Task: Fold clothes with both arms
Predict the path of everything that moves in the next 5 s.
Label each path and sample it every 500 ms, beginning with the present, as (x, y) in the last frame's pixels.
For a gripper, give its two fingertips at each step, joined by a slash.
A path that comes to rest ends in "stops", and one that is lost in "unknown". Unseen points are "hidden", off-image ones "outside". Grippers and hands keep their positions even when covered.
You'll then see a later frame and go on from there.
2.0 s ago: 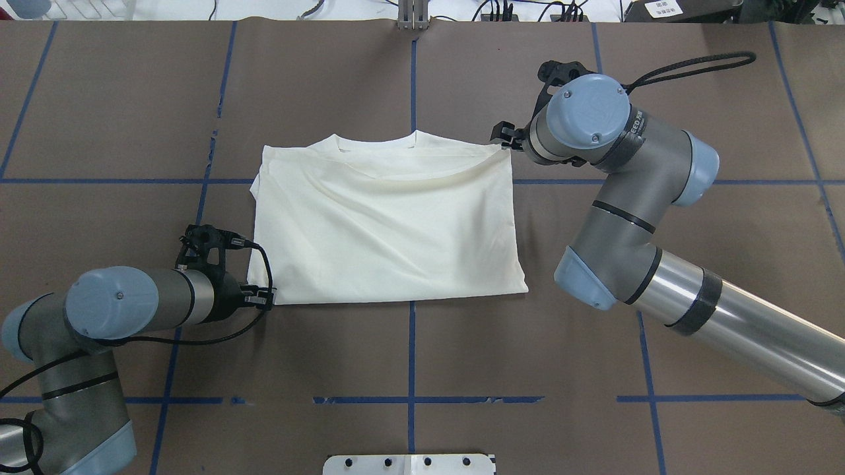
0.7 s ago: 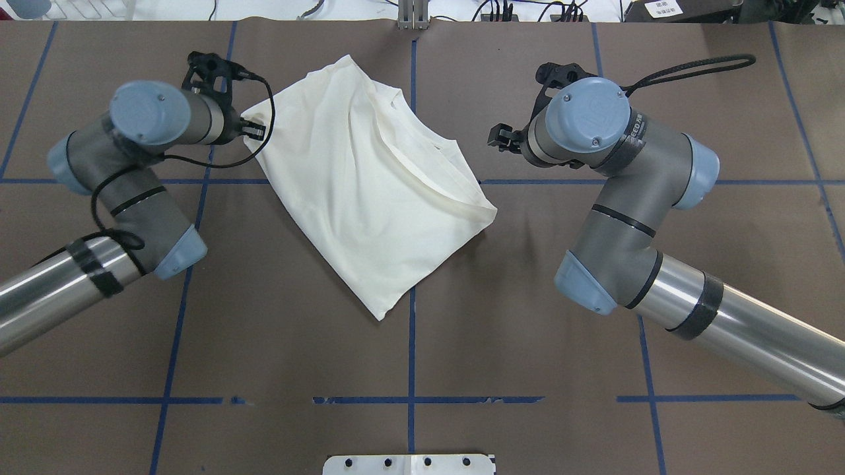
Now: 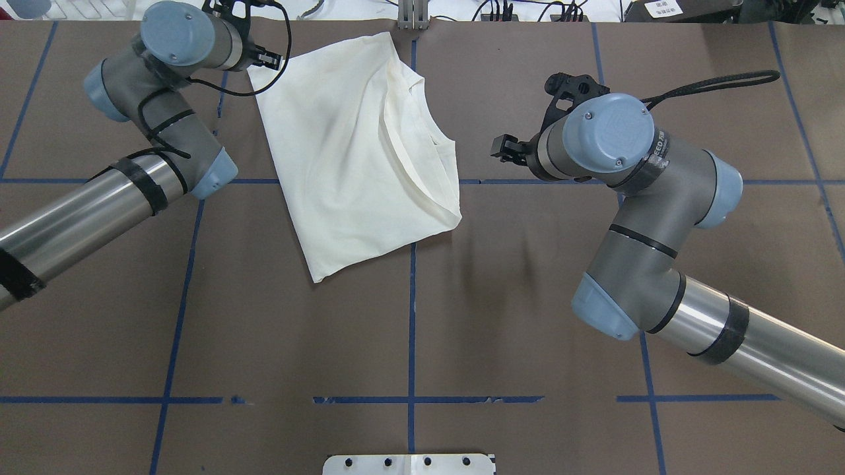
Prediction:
cream white shirt: (355, 156) (355, 156) (355, 156) (355, 156) (355, 156) (361, 161) (390, 185) (419, 209) (435, 221) (442, 226) (442, 226)
robot's left gripper: (247, 54)/(270, 62) (206, 70)/(248, 85) (200, 88)/(242, 103) (200, 91)/(241, 106) (199, 92)/(241, 107) (199, 92)/(241, 107) (200, 92)/(242, 106) (202, 91)/(243, 105) (220, 101)/(261, 112) (284, 178)/(327, 179) (332, 301)/(373, 289)
robot's right gripper: (504, 157)/(552, 171) (451, 158)/(493, 176) (423, 167)/(455, 181) (432, 182)/(461, 192) (439, 189)/(461, 196) (452, 194)/(452, 194) (462, 197)/(462, 197) (503, 258)/(503, 258) (536, 295)/(550, 297) (538, 301)/(584, 310) (551, 289)/(597, 302)

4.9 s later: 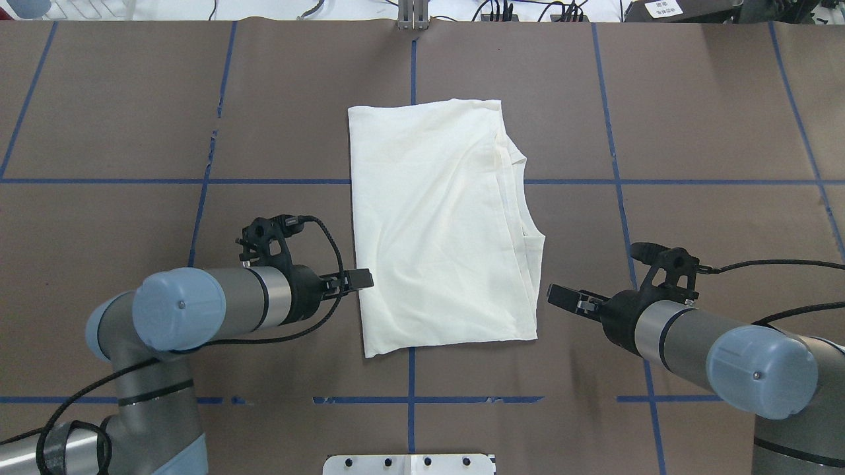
robot's left gripper: (328, 290)/(371, 279) (355, 348)/(382, 333) (360, 350)/(383, 337) (362, 352)/(385, 338) (367, 352)/(386, 341) (371, 353)/(384, 345) (377, 350)/(378, 350) (374, 343)/(375, 342) (370, 337)/(371, 337) stops
robot's right gripper: (550, 290)/(596, 303) (553, 286)/(598, 300) (553, 286)/(599, 299) (554, 286)/(600, 299) (554, 286)/(600, 300) (555, 286)/(601, 300) (549, 282)/(591, 298) (517, 269)/(552, 284) (515, 272)/(548, 285) (516, 280)/(544, 291) (513, 294)/(539, 303)

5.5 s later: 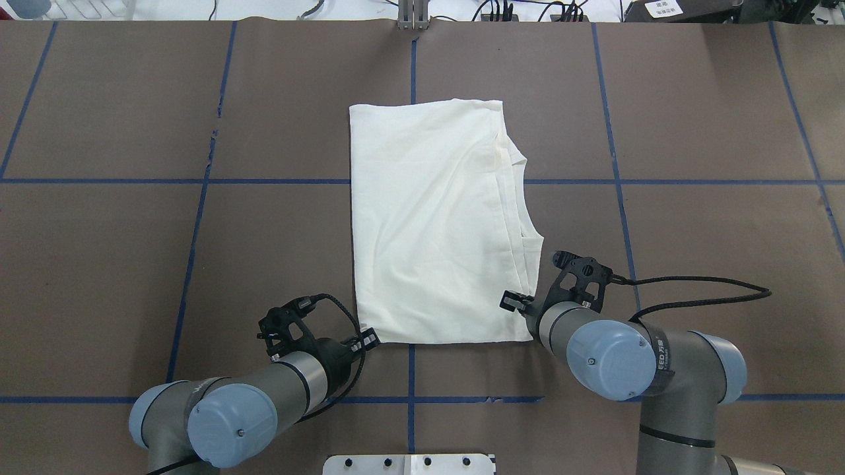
cream white shirt: (441, 224) (442, 226) (445, 238) (443, 251) (441, 263) (445, 251) (445, 236) (444, 227) stops
robot's left gripper: (371, 336)/(372, 335) (371, 336)/(372, 335) (376, 341)/(377, 340) (350, 364)/(351, 363) (358, 279)/(359, 278) (364, 211)/(365, 211) (374, 171)/(375, 171) (370, 170)/(371, 170) (355, 178)/(374, 177) (328, 188)/(376, 191) (326, 189)/(374, 193)
robot's right gripper: (516, 298)/(533, 304) (523, 303)/(524, 303) (523, 310)/(524, 310) (536, 335)/(537, 335) (527, 279)/(528, 279) (528, 221)/(529, 221) (515, 191)/(515, 192) (510, 185)/(511, 186) (507, 178)/(520, 183) (473, 171)/(517, 188) (458, 200)/(504, 213)

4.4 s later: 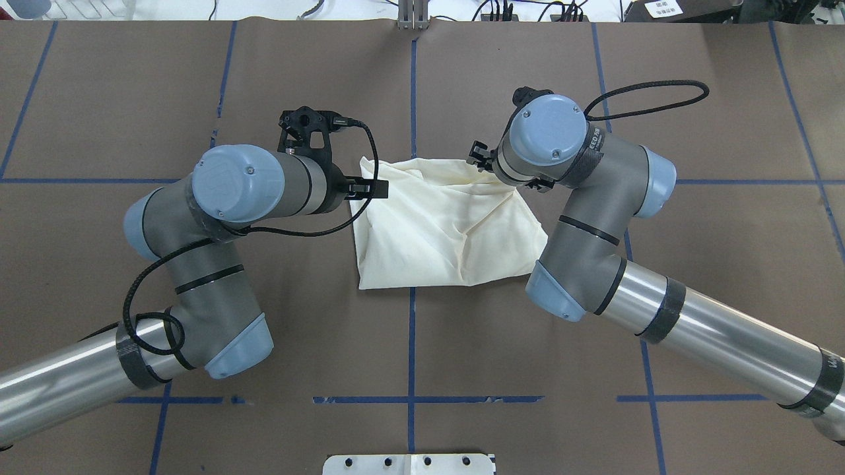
robot's left gripper: (333, 187)/(379, 190) (326, 189)/(374, 193) (325, 190)/(373, 194) (325, 193)/(373, 197) (341, 229)/(384, 237) (368, 267)/(405, 279) (382, 268)/(418, 281) (399, 307)/(434, 324) (394, 310)/(429, 327) (392, 294)/(428, 290) (402, 308)/(437, 296)
robot's right gripper: (483, 170)/(520, 184) (457, 194)/(502, 208) (483, 188)/(528, 196) (526, 145)/(572, 150) (531, 137)/(577, 145) (535, 137)/(580, 145) (537, 138)/(583, 146) (544, 141)/(590, 149) stops

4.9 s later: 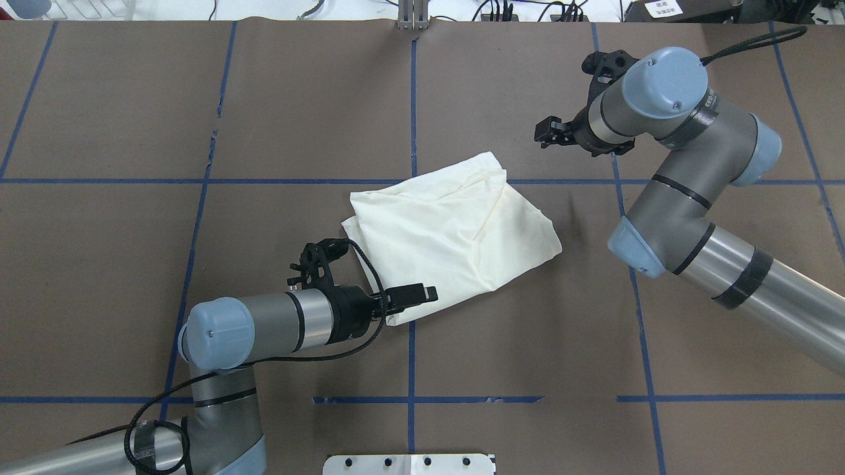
robot's left gripper: (401, 306)/(436, 294) (400, 313)/(434, 300) (399, 314)/(433, 301) (398, 318)/(432, 306) (400, 317)/(440, 307) (356, 286)/(408, 290) (221, 208)/(272, 232) (47, 155)/(97, 180) outside outside outside
robot's right gripper: (544, 144)/(590, 152) (544, 144)/(590, 152) (545, 144)/(591, 152) (545, 144)/(591, 152) (544, 142)/(590, 150) (582, 135)/(631, 141) (784, 140)/(834, 132) outside outside outside outside

